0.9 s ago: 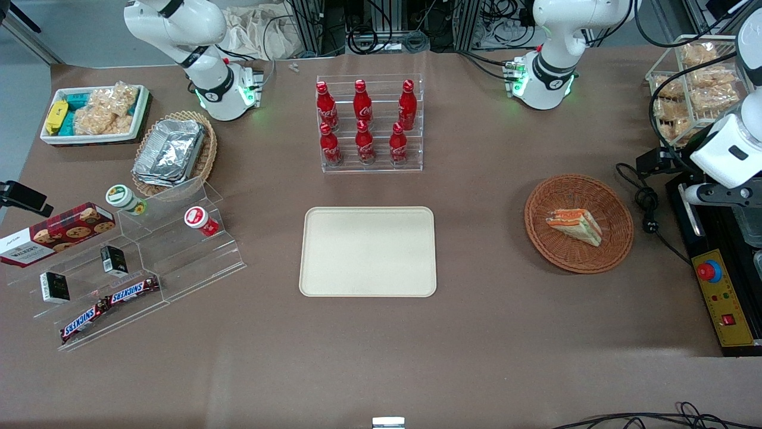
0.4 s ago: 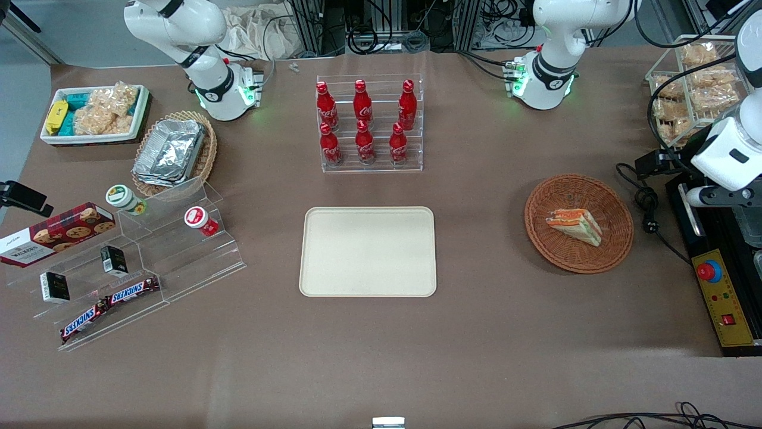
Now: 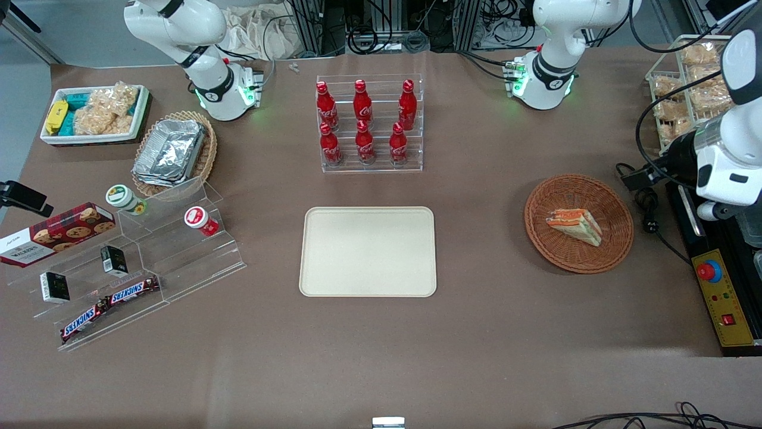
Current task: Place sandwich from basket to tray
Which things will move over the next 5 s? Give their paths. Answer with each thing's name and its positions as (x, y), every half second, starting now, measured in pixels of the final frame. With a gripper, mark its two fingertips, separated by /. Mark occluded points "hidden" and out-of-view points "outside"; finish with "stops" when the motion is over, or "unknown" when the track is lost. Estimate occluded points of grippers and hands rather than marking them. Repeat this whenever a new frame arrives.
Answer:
wrapped triangular sandwich: (576, 225) (576, 225) (576, 225) (576, 225) (576, 225) (574, 226) (579, 225) (597, 220) (576, 211) (495, 220) hidden
gripper: (628, 188)/(666, 166) (617, 224)/(634, 191) (595, 239)/(601, 207) (586, 244)/(590, 212) (584, 244)/(587, 214) (581, 243)/(583, 221) (584, 239)/(585, 229) (611, 229)/(614, 222) (583, 215)/(589, 210) (481, 207)/(488, 204) (433, 230)/(440, 228)

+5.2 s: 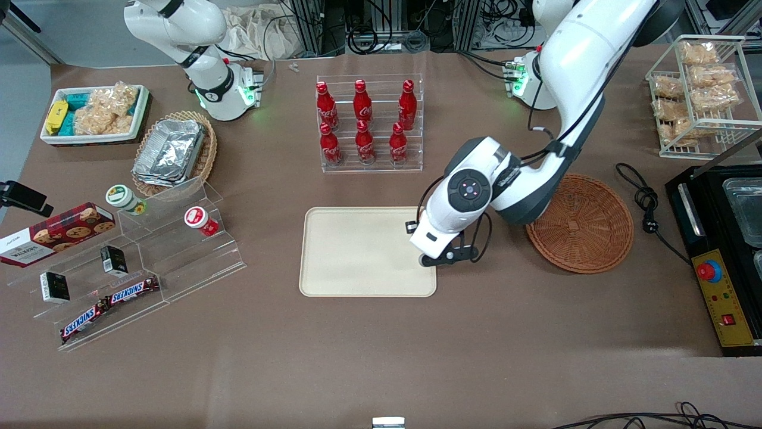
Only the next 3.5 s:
gripper: (423, 235)/(430, 234) (407, 247)/(414, 245) (398, 253)/(421, 248) (396, 258)/(428, 251) (453, 265)/(489, 251) (530, 239)/(570, 228) (615, 208)/(660, 204) (648, 196)/(695, 199)

